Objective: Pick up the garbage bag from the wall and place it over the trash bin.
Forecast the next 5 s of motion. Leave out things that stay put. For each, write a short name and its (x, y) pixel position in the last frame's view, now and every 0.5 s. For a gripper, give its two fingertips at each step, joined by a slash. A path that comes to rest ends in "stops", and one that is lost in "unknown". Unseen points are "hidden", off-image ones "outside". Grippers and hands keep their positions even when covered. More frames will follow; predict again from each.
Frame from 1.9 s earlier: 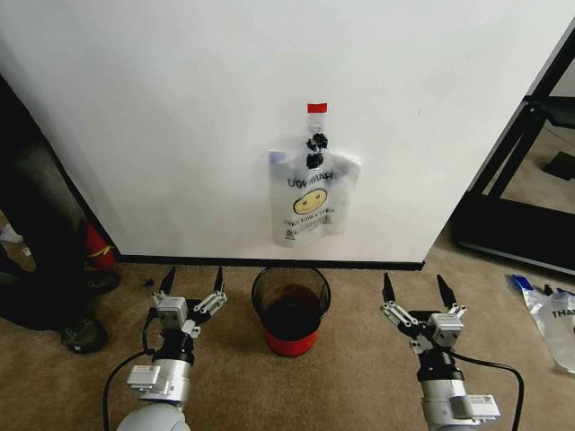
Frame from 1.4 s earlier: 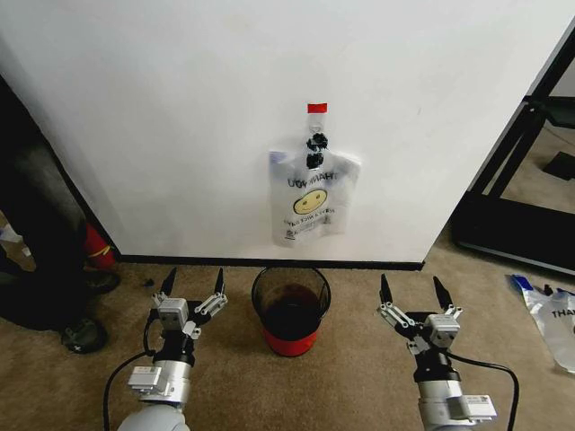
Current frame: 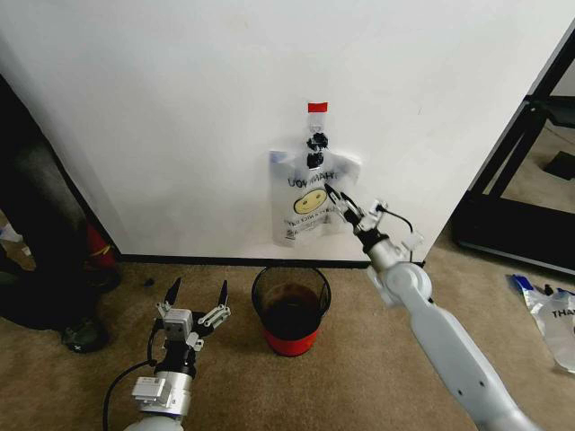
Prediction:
robot's left gripper: (182, 281)/(223, 283) (190, 276)/(231, 282) (191, 275)/(231, 279) (189, 272)/(229, 276) (190, 273)/(230, 277) (191, 275)/(231, 278) (194, 276)/(234, 280) (195, 276)/(235, 280) (201, 276)/(240, 280) (203, 276)/(243, 281) (206, 276)/(245, 280)
robot's right gripper: (338, 189)/(326, 182) (325, 174)/(318, 167) (320, 165)/(314, 158) (313, 158)/(309, 153) (313, 158)/(311, 156) (316, 162)/(316, 162) (317, 167)/(317, 167) (314, 174)/(314, 174) (311, 194)/(311, 194) (311, 212)/(311, 212) (313, 234)/(313, 234)

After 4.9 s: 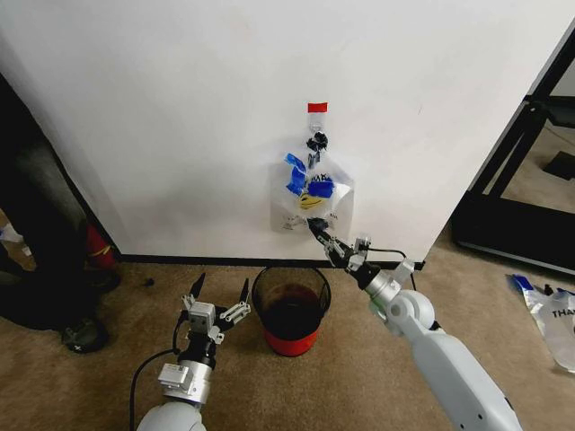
translucent smiley plastic bag with blue handles: (313, 192) (313, 199) (317, 210) (319, 216) (320, 221) stops
robot's left gripper: (206, 276)/(245, 281) (211, 274)/(250, 280) (215, 273)/(254, 279) (216, 272)/(255, 278) (220, 272)/(259, 279) (230, 267)/(268, 275) (268, 245)/(304, 251) (299, 242)/(334, 251) (303, 239)/(335, 247) (316, 239)/(330, 243) (321, 241)/(321, 241)
robot's right gripper: (312, 229)/(312, 229) (321, 249)/(321, 250) (328, 274)/(328, 274) (329, 291)/(329, 291) (330, 304)/(330, 304) (334, 283)/(334, 283) (338, 280)/(338, 280) (343, 278)/(343, 278) (345, 279)/(345, 279) (347, 278)/(347, 278) (349, 276)/(349, 276)

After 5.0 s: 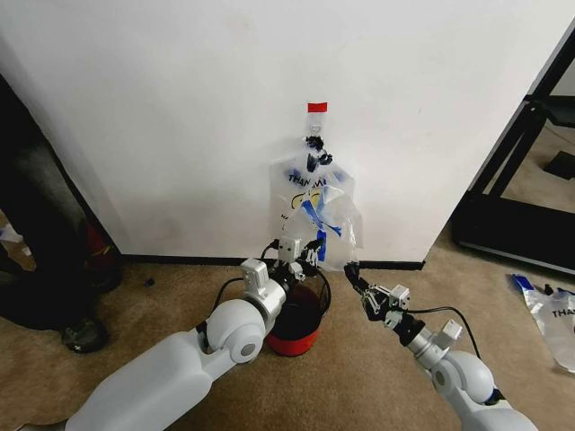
translucent smiley plastic bag with blue handles: (323, 219) (323, 218) (322, 217) (321, 215) (321, 217) (321, 218) (320, 218) (321, 218) (325, 222) (329, 230) (334, 233)
robot's left gripper: (321, 241)/(321, 241) (325, 240)/(325, 240) (317, 239)/(317, 239) (321, 247)/(321, 247) (332, 251)/(333, 251) (334, 252)/(334, 252) (336, 254)/(337, 254) (338, 255)/(338, 255) (335, 262)/(335, 262) (330, 271)/(330, 271) (326, 248)/(326, 248)
robot's right gripper: (349, 276)/(349, 276) (356, 274)/(352, 277) (374, 263)/(355, 282) (405, 225)/(370, 248) (385, 205)/(358, 235) (366, 208)/(347, 237) (354, 211)/(345, 227) (355, 221)/(355, 221) (360, 229)/(360, 229) (357, 250)/(357, 250) (364, 228)/(364, 228)

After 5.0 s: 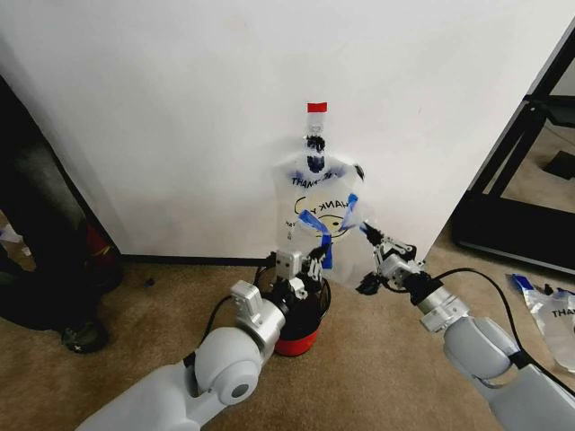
translucent smiley plastic bag with blue handles: (334, 233) (325, 230) (316, 229) (301, 234) (290, 247) (293, 269) (297, 284) (302, 299) (304, 305) (306, 310) (308, 316)
robot's left gripper: (326, 248)/(326, 248) (298, 216)/(298, 216) (288, 206)/(289, 206) (272, 199)/(272, 200) (276, 229)/(276, 229) (272, 271)/(272, 271) (271, 292)/(271, 292) (268, 307)/(268, 308) (265, 314)/(265, 314) (262, 314)/(263, 314) (256, 326)/(256, 326)
robot's right gripper: (364, 228)/(364, 228) (372, 206)/(371, 206) (362, 197)/(362, 197) (338, 194)/(337, 194) (330, 233)/(330, 233) (327, 259)/(327, 259) (328, 282)/(328, 282) (342, 293)/(342, 293) (349, 297)/(348, 297) (351, 302)/(351, 302) (363, 313)/(363, 313)

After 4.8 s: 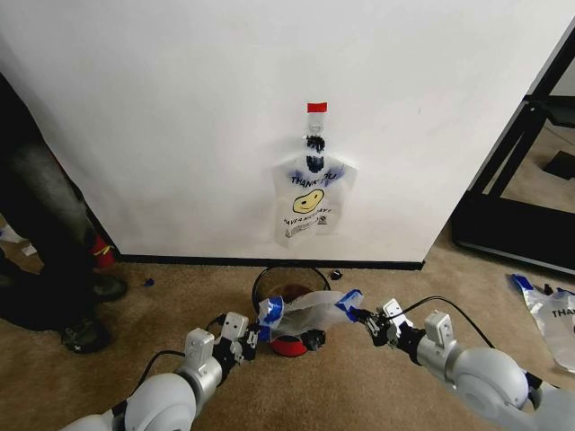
robot's left gripper: (261, 326)/(261, 326) (258, 336)/(258, 336) (260, 343)/(260, 343) (261, 346)/(262, 346) (254, 333)/(254, 333) (256, 342)/(256, 342) (259, 344)/(259, 344) (257, 341)/(257, 341) (250, 344)/(268, 351) (236, 344)/(270, 360) (229, 300)/(265, 309)
robot's right gripper: (354, 313)/(354, 313) (363, 312)/(363, 312) (367, 321)/(367, 321) (359, 324)/(359, 324) (350, 314)/(350, 314) (353, 313)/(352, 313) (348, 316)/(348, 316) (341, 314)/(341, 314) (356, 311)/(346, 317) (367, 308)/(342, 324) (359, 298)/(332, 316)

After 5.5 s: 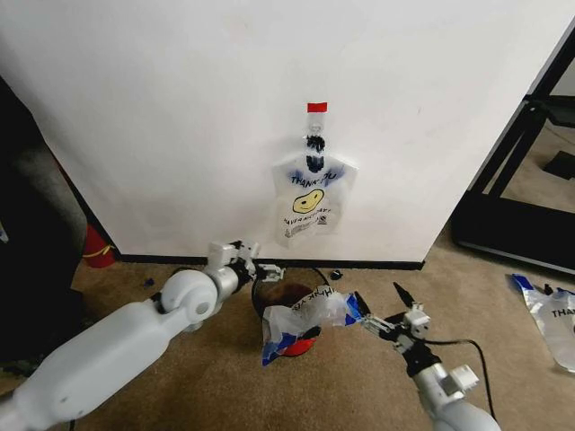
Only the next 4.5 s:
translucent smiley plastic bag with blue handles: (308, 321) (308, 321) (308, 321) (309, 322) (311, 319) (308, 306) (300, 289) (294, 297) (295, 304) (294, 305)
red and black mesh trash bin: (291, 310) (291, 310) (291, 310) (291, 310) (290, 306) (286, 296) (276, 291) (268, 300) (269, 307) (268, 309)
robot's left gripper: (259, 257)/(287, 266) (262, 255)/(285, 266) (258, 266)/(276, 276) (267, 276)/(273, 279) (268, 278)/(268, 278) (259, 265)/(259, 265) (241, 281)/(241, 281) (238, 297)/(238, 296) (236, 304)/(236, 304) (239, 310)/(244, 307)
robot's right gripper: (392, 284)/(359, 294) (409, 293)/(372, 304) (409, 290)/(372, 301) (412, 289)/(376, 298) (412, 289)/(376, 298) (408, 290)/(372, 298) (409, 289)/(373, 297) (406, 293)/(370, 301) (403, 296)/(367, 304) (403, 296)/(366, 304)

